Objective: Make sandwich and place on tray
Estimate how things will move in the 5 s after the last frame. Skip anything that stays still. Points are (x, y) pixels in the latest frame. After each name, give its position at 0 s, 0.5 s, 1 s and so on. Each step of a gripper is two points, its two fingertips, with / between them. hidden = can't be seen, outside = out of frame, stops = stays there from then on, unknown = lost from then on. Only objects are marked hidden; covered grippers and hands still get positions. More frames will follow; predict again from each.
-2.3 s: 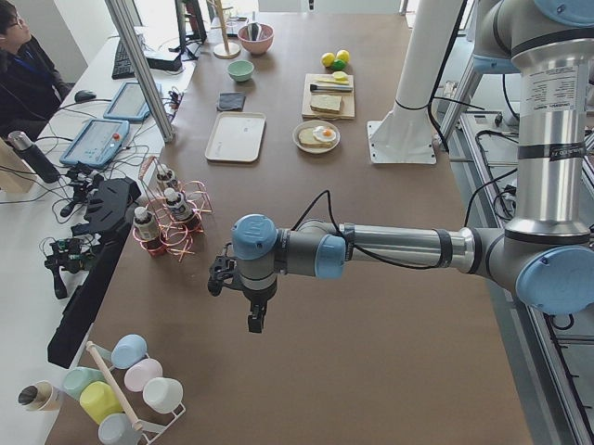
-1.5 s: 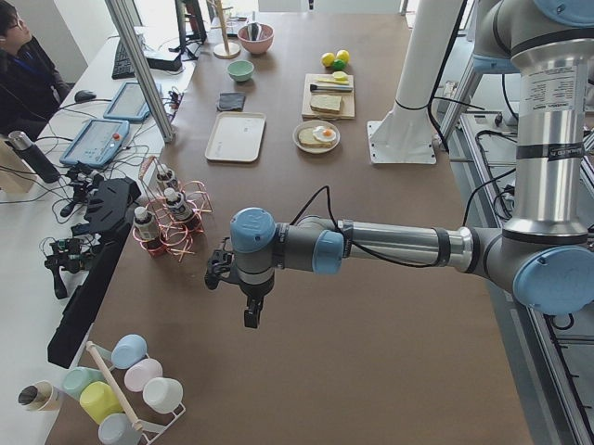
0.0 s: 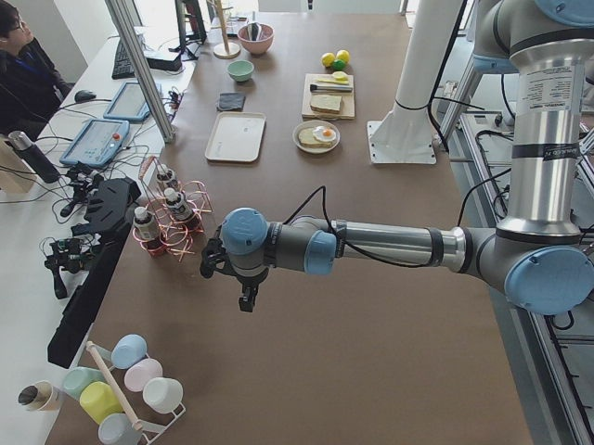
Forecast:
robot's left gripper: (251, 304)/(259, 271) (236, 283)/(250, 253) (233, 254)/(247, 227) (248, 218)/(259, 193) (252, 198)/(262, 174) stops
robot's right gripper: (312, 9)/(311, 1) (305, 4)/outside (300, 6)/outside (299, 29)/(299, 23) (304, 59)/(306, 53) (315, 83)/(318, 76) (321, 93)/(323, 87) (321, 98)/(323, 93) (321, 100)/(322, 96) stops

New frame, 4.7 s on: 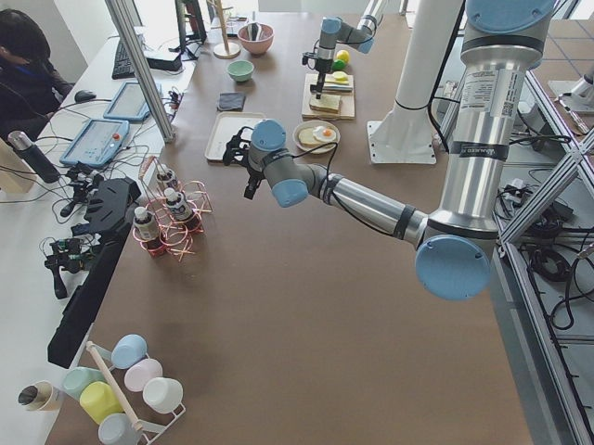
plain bread slice: (326, 103) (322, 99) (318, 96) (318, 107) (318, 121) (318, 126) (317, 129) stops
robot's left gripper: (250, 195)/(261, 172) (250, 194)/(260, 171) (250, 194)/(260, 171) (250, 193)/(261, 169) (249, 192)/(260, 169) (250, 191)/(260, 168) (253, 186)/(263, 163) stops
robot's right gripper: (319, 100)/(319, 97) (317, 97)/(317, 97) (312, 89)/(312, 88) (308, 90)/(308, 90) (310, 111)/(310, 110) (311, 124)/(311, 124) stops

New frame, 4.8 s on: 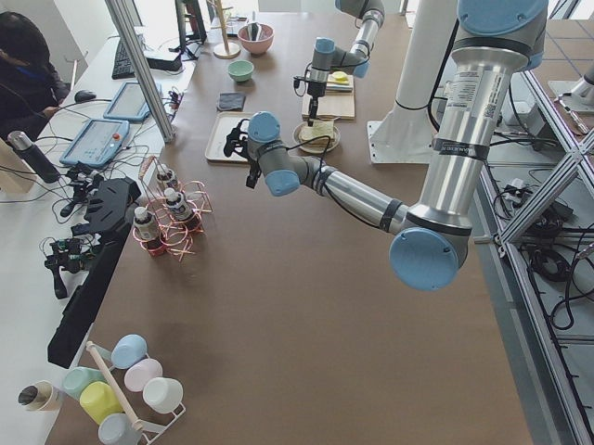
robot's left gripper: (252, 184)/(262, 162) (252, 182)/(262, 160) (259, 167)/(267, 145) (271, 149)/(277, 130) (284, 140)/(290, 122) (298, 150)/(304, 133) (306, 158)/(311, 144) (307, 163)/(309, 148) (308, 160)/(310, 147) stops
robot's right gripper: (310, 129)/(310, 126) (304, 120)/(304, 114) (284, 94)/(286, 87) (277, 59)/(278, 49) (290, 20)/(288, 11) (305, 6)/outside stops

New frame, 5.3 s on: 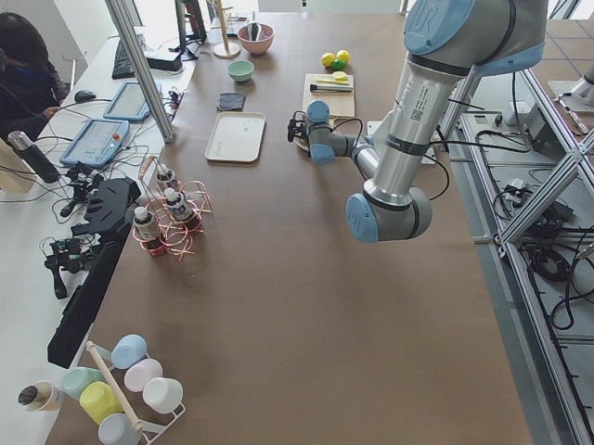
plain bread slice: (318, 131) (317, 127) (305, 122) (280, 116) (263, 120) (246, 123) (231, 126) stops
round white plate: (317, 136) (316, 132) (304, 127) (280, 122) (263, 125) (247, 128) (233, 131) stops
robot's left gripper: (310, 155)/(311, 151) (311, 152)/(311, 151) (302, 144)/(302, 143) (274, 138)/(275, 137) (250, 134)/(250, 134) (234, 138)/(234, 138) (229, 147)/(229, 146) (230, 146)/(230, 144) (232, 162)/(236, 144) (243, 188)/(249, 165) (233, 246)/(248, 220)

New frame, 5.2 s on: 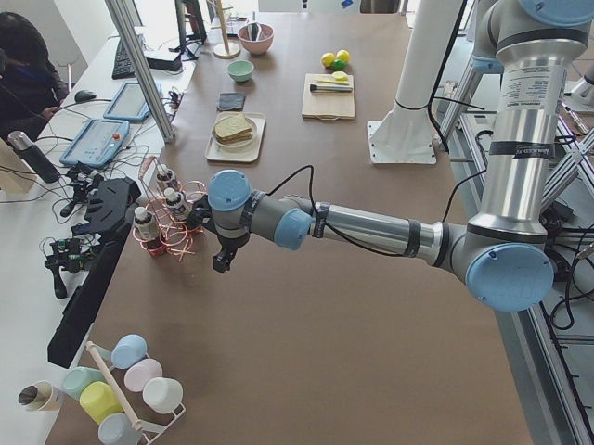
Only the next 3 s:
robot's left gripper: (227, 266)/(245, 240) (233, 304)/(253, 276) (244, 320)/(261, 289) (254, 329)/(264, 295) stops

